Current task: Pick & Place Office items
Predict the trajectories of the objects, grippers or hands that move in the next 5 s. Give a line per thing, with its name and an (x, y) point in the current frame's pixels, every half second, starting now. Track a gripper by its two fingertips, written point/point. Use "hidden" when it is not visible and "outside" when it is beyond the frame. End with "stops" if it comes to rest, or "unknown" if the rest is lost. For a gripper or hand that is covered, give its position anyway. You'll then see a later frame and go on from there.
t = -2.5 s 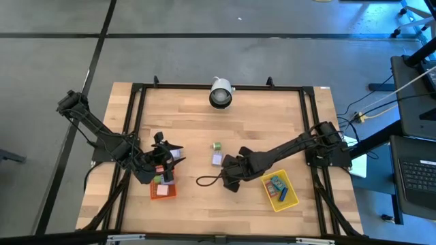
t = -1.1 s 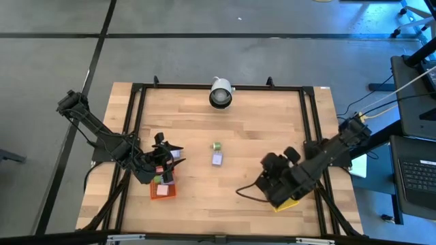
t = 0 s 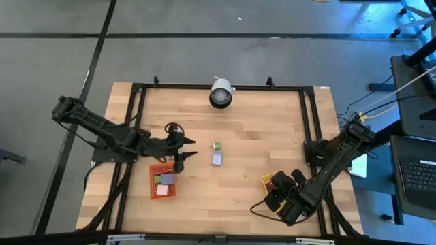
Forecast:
robot's left gripper: (196, 143)/(198, 152) (197, 137)/(199, 146) (197, 139)/(199, 148) (197, 140)/(199, 149) (195, 136)/(197, 145) (199, 138)/(202, 145) (208, 148)/(213, 156) (205, 154)/(213, 159) (212, 155)/(221, 160) (211, 157)/(221, 161) (214, 159)/(223, 163)
robot's right gripper: (272, 187)/(278, 183) (272, 190)/(277, 185) (274, 188)/(280, 183) (272, 190)/(280, 183) (271, 187)/(279, 179) (258, 158)/(268, 150) (258, 135)/(268, 126) stops

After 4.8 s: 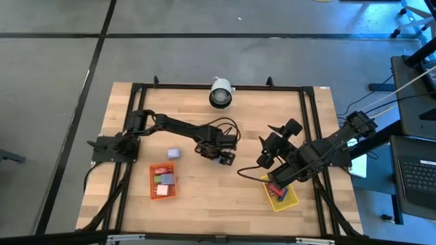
lavender box: (217, 159) (217, 159) (217, 159) hidden hidden (184, 142) (172, 157) (163, 169) (160, 175) (156, 179) (156, 182)
robot's left gripper: (212, 159)/(222, 163) (215, 158)/(223, 163) (217, 160)/(221, 162) (214, 158)/(217, 162) (207, 137)/(210, 143) (182, 140)/(185, 145) (170, 153)/(172, 158) (164, 169)/(164, 175) (160, 175)/(161, 180) (156, 181)/(157, 186) (157, 180)/(159, 189)
robot's right gripper: (260, 136)/(268, 126) (260, 137)/(269, 127) (260, 138)/(269, 127) (260, 139)/(269, 128) (261, 143)/(269, 132) (262, 150)/(271, 139) (262, 151)/(271, 140) stops

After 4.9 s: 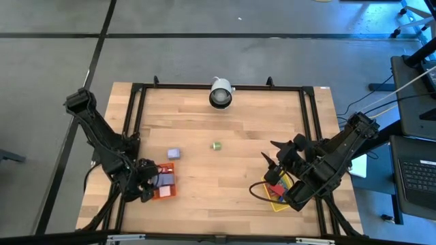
lavender box: (174, 154) (174, 154) (174, 154) (174, 154) (174, 154) (174, 154) (175, 154) (175, 154) (178, 149) (181, 140) (174, 145)
robot's left gripper: (156, 179)/(158, 188) (157, 173)/(159, 183) (159, 150)/(162, 161) (165, 140)/(168, 151) (164, 146)/(166, 156) (170, 147)/(171, 157) (171, 148)/(172, 158) (172, 148)/(173, 158) (177, 147)/(177, 155) (182, 138)/(182, 147) (168, 145)/(169, 154)

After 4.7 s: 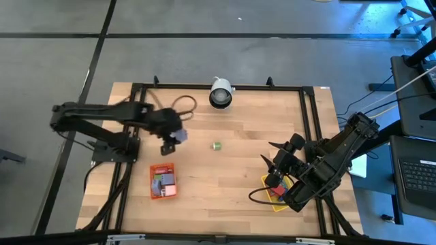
lavender box: (179, 135) (171, 151) (163, 166) hidden hidden hidden hidden hidden (157, 174) stops
robot's left gripper: (179, 134)/(180, 143) (161, 155)/(162, 164) (155, 170)/(157, 178) (157, 169)/(158, 178) (158, 171)/(159, 181) (158, 171)/(159, 181) (160, 163)/(162, 174) (166, 151)/(169, 162) (170, 128)/(175, 139) (187, 124)/(191, 134) (202, 127)/(204, 137)
robot's right gripper: (261, 155)/(269, 143) (261, 154)/(269, 143) (260, 155)/(268, 143) (259, 155)/(267, 144) (259, 156)/(267, 144) (259, 156)/(267, 145) (259, 156)/(266, 145) (256, 145)/(264, 134) (255, 131)/(264, 121) (256, 132)/(265, 122) (267, 140)/(276, 131)

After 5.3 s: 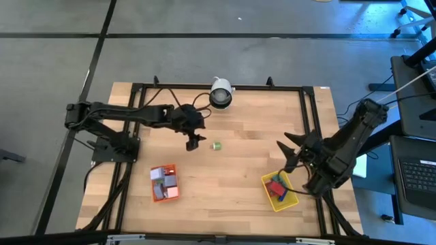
green tape roll: (217, 146) (217, 146) (217, 146) (217, 146) (217, 146) (217, 146) (216, 145) (211, 143) (191, 149) (173, 167) (170, 179)
robot's left gripper: (205, 129)/(206, 138) (209, 133)/(210, 142) (213, 137)/(214, 147) (214, 140)/(214, 150) (216, 141)/(216, 150) (216, 143)/(217, 150) (216, 144)/(216, 149) (214, 141)/(214, 145) (191, 146)/(191, 151) (172, 165)/(172, 171) (167, 177)/(167, 182)
robot's right gripper: (277, 141)/(284, 133) (279, 142)/(286, 133) (279, 142)/(286, 134) (278, 143)/(286, 134) (278, 144)/(285, 135) (277, 144)/(284, 136) (277, 145)/(284, 136) (276, 146)/(283, 137) (275, 148)/(282, 139) (273, 151)/(279, 141) (271, 154)/(277, 144)

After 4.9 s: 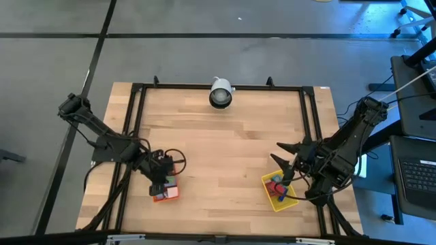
robot's left gripper: (168, 176)/(169, 181) (168, 179)/(169, 184) (169, 180)/(170, 186) (167, 180)/(168, 187) (165, 176)/(166, 185) (173, 154)/(175, 163) (185, 132)/(185, 143) (186, 118)/(186, 126) (185, 113)/(186, 121) (185, 115)/(186, 123) (188, 120)/(189, 128)
robot's right gripper: (271, 154)/(277, 144) (270, 155)/(276, 145) (270, 157)/(276, 146) (269, 157)/(275, 147) (269, 158)/(275, 147) (272, 149)/(278, 139) (287, 134)/(292, 123) (293, 127)/(297, 116) (295, 130)/(297, 120) (290, 136)/(292, 127) (288, 138)/(290, 129)

